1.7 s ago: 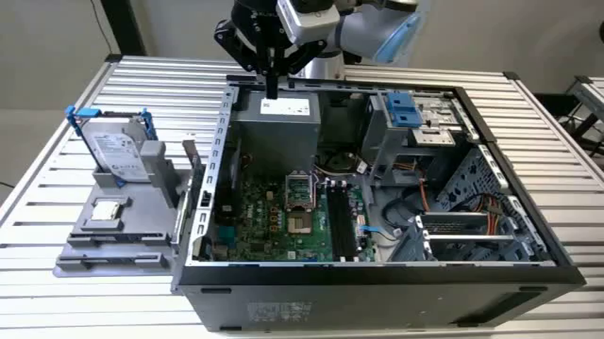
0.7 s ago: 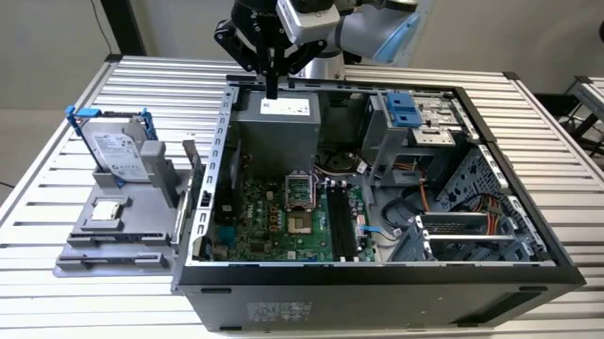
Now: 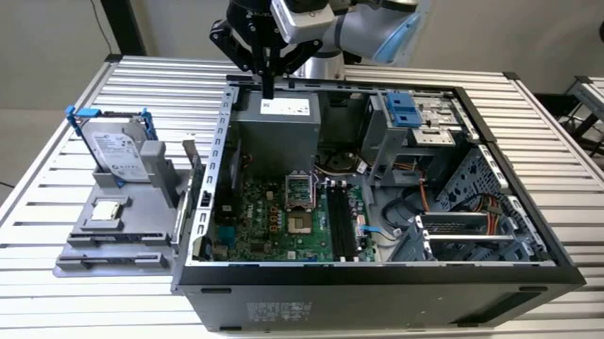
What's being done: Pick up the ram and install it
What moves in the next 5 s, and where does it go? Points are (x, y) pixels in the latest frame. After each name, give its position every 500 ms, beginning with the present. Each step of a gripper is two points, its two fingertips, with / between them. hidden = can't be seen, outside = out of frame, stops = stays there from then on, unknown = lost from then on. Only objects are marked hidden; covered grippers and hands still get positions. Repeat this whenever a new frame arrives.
gripper: (270, 95)/(270, 95) (265, 95)/(265, 95) (259, 95)/(259, 95) (253, 93)/(253, 93) (248, 91)/(248, 91) (244, 91)/(244, 91) (237, 91)/(237, 91) (229, 91)/(229, 91) (222, 90)/(222, 90) (214, 90)/(214, 90) (205, 90)/(205, 90)

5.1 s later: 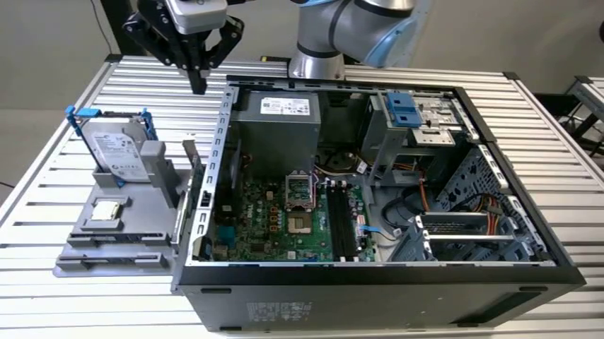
gripper: (203, 90)/(203, 90) (195, 90)/(195, 90) (186, 89)/(186, 89) (176, 89)/(176, 89) (166, 89)/(166, 89) (155, 89)/(155, 89) (144, 88)/(144, 88) (133, 88)/(133, 88) (122, 87)/(122, 87) (110, 87)/(110, 87) (101, 87)/(101, 87)

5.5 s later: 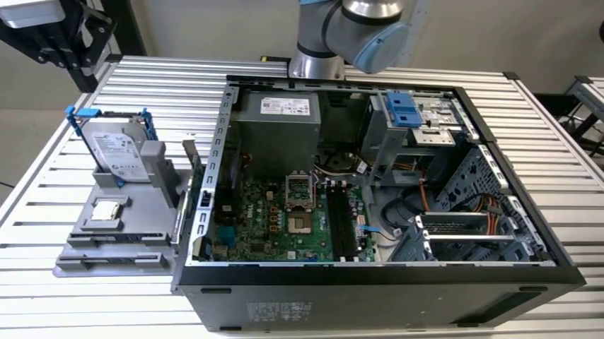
gripper: (92, 87)/(92, 87) (85, 86)/(85, 86) (85, 86)/(85, 86) (83, 90)/(83, 90) (79, 95)/(79, 95) (74, 103)/(74, 103) (68, 113)/(68, 113) (62, 122)/(62, 122) (57, 131)/(57, 131) (50, 142)/(50, 142) (45, 151)/(45, 151)

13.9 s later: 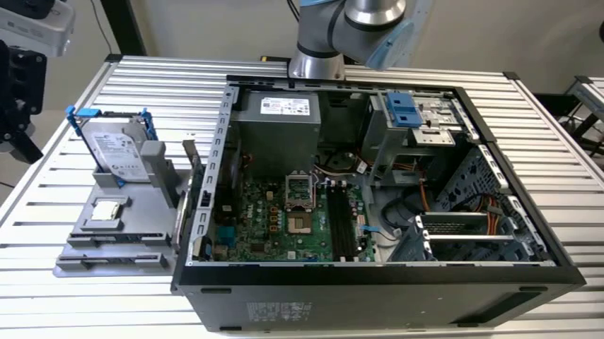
gripper: (32, 156)/(32, 156) (32, 156)/(32, 156) (32, 156)/(32, 156) (31, 157)/(31, 157) (31, 157)/(31, 157) (31, 157)/(31, 157) (31, 157)/(31, 157) (39, 119)/(5, 183) (39, 119)/(5, 183) (40, 120)/(5, 184) (45, 124)/(9, 187)

